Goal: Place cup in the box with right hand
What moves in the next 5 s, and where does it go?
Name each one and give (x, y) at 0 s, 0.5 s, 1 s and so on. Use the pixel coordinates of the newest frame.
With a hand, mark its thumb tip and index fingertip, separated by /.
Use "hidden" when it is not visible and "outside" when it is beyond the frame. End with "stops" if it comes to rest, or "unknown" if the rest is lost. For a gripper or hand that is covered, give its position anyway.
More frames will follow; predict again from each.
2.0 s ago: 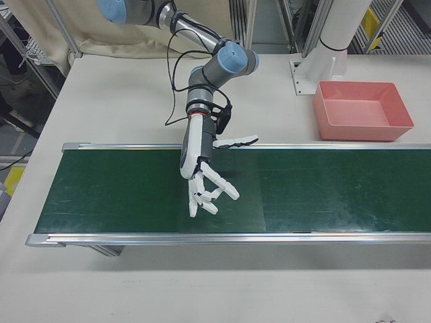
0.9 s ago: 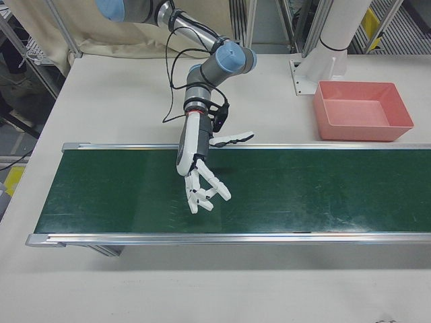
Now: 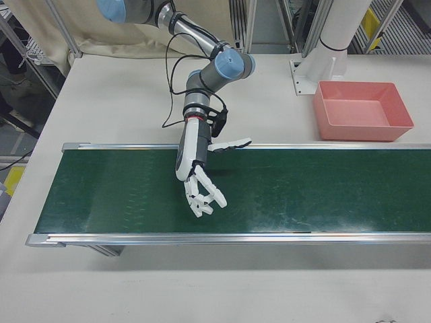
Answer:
white five-fingered robot hand: (251, 141)/(224, 205) (250, 142)/(225, 205) (249, 142)/(225, 204) (248, 143)/(225, 203) (246, 146)/(224, 206) (246, 148)/(224, 207) (248, 148)/(226, 207) (250, 149)/(228, 207) (250, 150)/(228, 208) (249, 152)/(226, 210) (249, 154)/(225, 212)

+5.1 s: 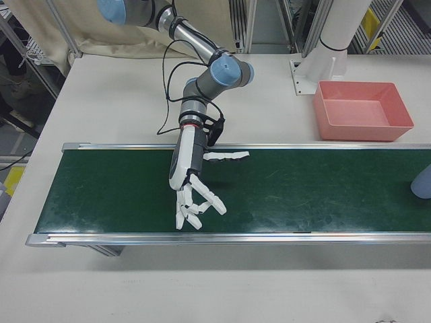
blue plastic cup: (430, 180) (416, 178) (402, 178) (389, 178) (367, 177) (346, 177) (324, 177) (301, 177) (279, 177) (263, 175) (248, 174)
white five-fingered robot hand: (249, 154)/(224, 213) (250, 155)/(228, 211) (252, 153)/(231, 210) (253, 151)/(233, 210) (256, 151)/(237, 209) (259, 150)/(241, 207) (261, 150)/(244, 206) (261, 150)/(245, 205) (260, 150)/(245, 204) (258, 150)/(243, 203) (257, 150)/(241, 201)

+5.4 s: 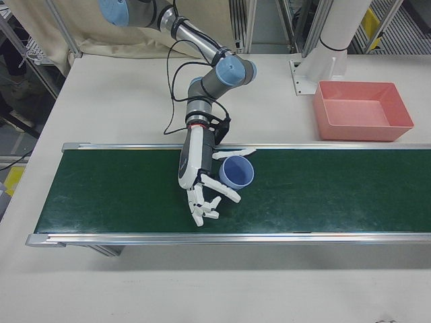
blue plastic cup: (236, 173) (263, 142) (301, 104) (365, 53) (360, 63) (356, 73) (352, 83) (352, 91) (354, 98) (365, 103) (377, 108)
white five-fingered robot hand: (255, 150)/(239, 200) (283, 120)/(272, 166) (319, 84)/(316, 124) (371, 34)/(385, 69) (368, 43)/(377, 79) (365, 52)/(370, 90) (363, 60)/(364, 99) (365, 63)/(364, 98) (363, 68)/(361, 99) (339, 81)/(338, 114) (316, 94)/(316, 128)

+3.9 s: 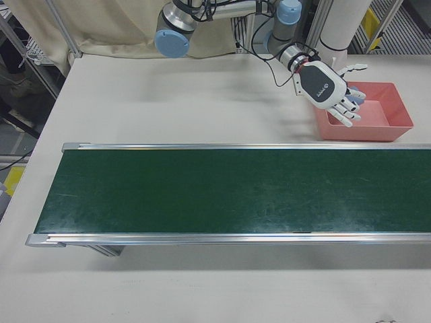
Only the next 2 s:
blue plastic cup: (352, 98) (363, 102) (375, 107) (383, 110) (383, 110)
white five-fingered robot hand: (367, 66)/(365, 97) (344, 79)/(342, 111) (320, 91)/(319, 126) (269, 107)/(267, 146) (158, 131)/(147, 179)

